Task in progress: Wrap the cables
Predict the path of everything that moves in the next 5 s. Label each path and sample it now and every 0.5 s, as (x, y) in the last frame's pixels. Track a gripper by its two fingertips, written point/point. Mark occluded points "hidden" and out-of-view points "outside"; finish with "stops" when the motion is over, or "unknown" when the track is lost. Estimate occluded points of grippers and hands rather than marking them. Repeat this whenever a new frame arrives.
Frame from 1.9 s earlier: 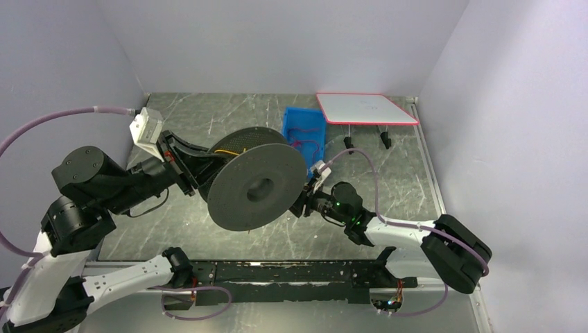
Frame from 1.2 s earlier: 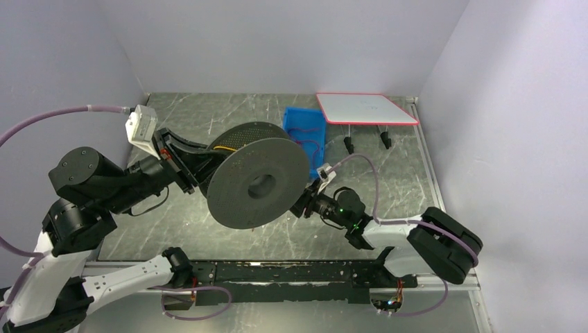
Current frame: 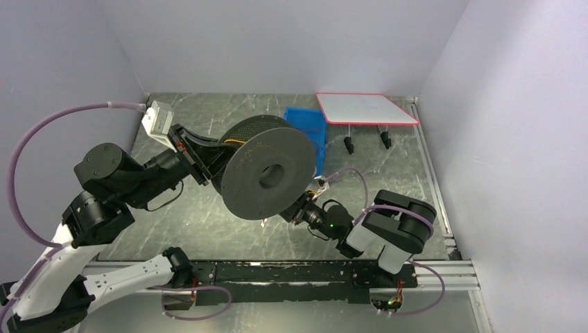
dark grey spool: (264, 166) (260, 153) (249, 141) (239, 131) (229, 127) (218, 130) (217, 132) (217, 135) (214, 142) (210, 144) (213, 136)
yellow cable: (237, 142) (233, 132) (250, 149) (240, 148) (232, 148) (238, 156) (248, 160) (253, 164) (251, 170) (246, 164) (248, 160)
robot's left gripper: (240, 144)/(241, 144) (237, 133)/(238, 134) (229, 127)/(230, 127) (216, 120)/(216, 120) (210, 118)/(210, 117) (196, 119)/(197, 118) (200, 121)/(200, 121) (199, 124)/(200, 123) (197, 131)/(198, 131) (191, 136)/(191, 135) (194, 127)/(194, 127)
robot's right gripper: (272, 204)/(274, 204) (278, 214)/(278, 214) (280, 230)/(280, 230) (285, 253)/(285, 253) (280, 267)/(280, 267) (300, 258)/(300, 258) (315, 253)/(315, 253) (321, 246)/(321, 246) (330, 235)/(330, 235) (335, 232)/(335, 232) (328, 240)/(328, 240)

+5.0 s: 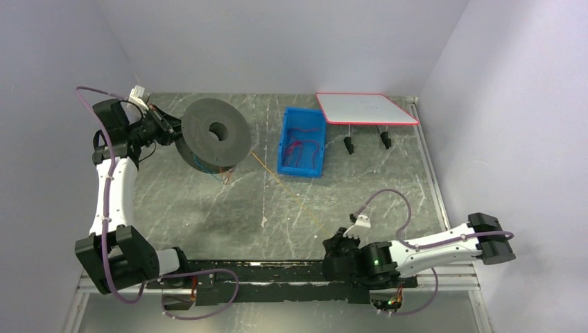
dark grey spool: (213, 135) (212, 129) (208, 120) (206, 117) (216, 122) (219, 131) (233, 143) (247, 169) (246, 186) (250, 197) (251, 192)
yellow cable: (248, 160) (242, 157) (233, 149) (223, 144) (220, 143) (220, 142) (229, 149) (243, 172) (242, 184) (246, 189) (245, 184)
robot's left gripper: (194, 126)/(194, 125) (194, 122)/(194, 121) (188, 114)/(188, 113) (181, 114)/(181, 114) (194, 118)/(195, 118) (200, 124)/(200, 124) (214, 131)/(215, 130) (233, 148)/(233, 148) (234, 168)/(234, 168) (243, 181)/(244, 181) (239, 174)/(240, 174)
robot's right gripper: (325, 242)/(325, 242) (308, 248)/(308, 248) (278, 253)/(278, 253) (247, 255)/(247, 255) (222, 253)/(222, 253) (224, 225)/(224, 225) (227, 207)/(227, 207) (243, 160)/(243, 160) (272, 124)/(272, 124) (300, 109)/(300, 109) (319, 141)/(319, 141)

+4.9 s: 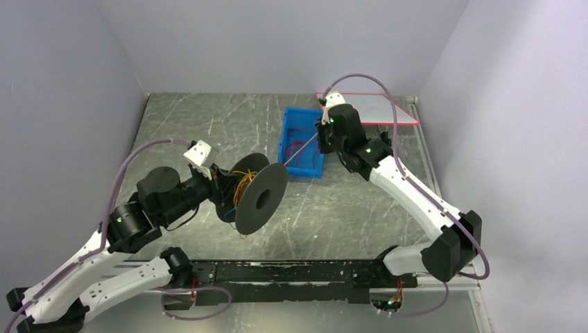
dark grey spool: (251, 193) (252, 186) (257, 171) (262, 163) (262, 165) (266, 171) (269, 175) (264, 190) (265, 194) (267, 192) (263, 190)
yellow cable: (245, 185) (243, 178) (246, 167) (250, 161) (254, 165) (258, 171) (260, 172) (257, 190) (260, 195) (261, 194) (254, 196)
robot's left gripper: (240, 175)/(241, 175) (237, 166)/(238, 167) (240, 151)/(241, 151) (243, 144)/(243, 144) (247, 146)/(248, 146) (250, 152)/(251, 152) (252, 159)/(252, 159) (250, 173)/(250, 173) (253, 177)/(254, 177) (254, 175)/(255, 175) (247, 175)/(248, 175)
robot's right gripper: (319, 137)/(319, 137) (309, 175)/(309, 175) (285, 215)/(285, 215) (264, 224)/(264, 224) (258, 219)/(258, 219) (258, 203)/(258, 203) (259, 193)/(259, 193) (258, 176)/(260, 176) (265, 175)/(270, 174) (275, 178)/(282, 177) (287, 186)/(294, 185)

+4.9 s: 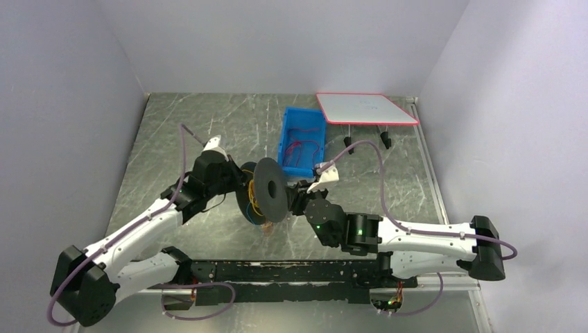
dark grey spool: (263, 190) (260, 186) (248, 184) (247, 179) (246, 177) (245, 179) (251, 183) stops
robot's left gripper: (247, 176)/(248, 175) (245, 172)/(246, 172) (230, 176)/(230, 175) (229, 173)/(229, 173) (228, 171)/(229, 170) (225, 177)/(228, 172) (212, 178)/(220, 169) (203, 176)/(213, 167) (192, 164)/(212, 150) (213, 145)/(238, 142) (217, 143)/(241, 146)
robot's right gripper: (286, 185)/(293, 184) (291, 189)/(298, 188) (294, 189)/(301, 188) (297, 190)/(305, 189) (299, 190)/(307, 189) (298, 191)/(306, 190) (296, 192)/(304, 191) (295, 193)/(303, 192) (300, 182)/(312, 182) (324, 169)/(349, 174) (336, 163)/(361, 173)

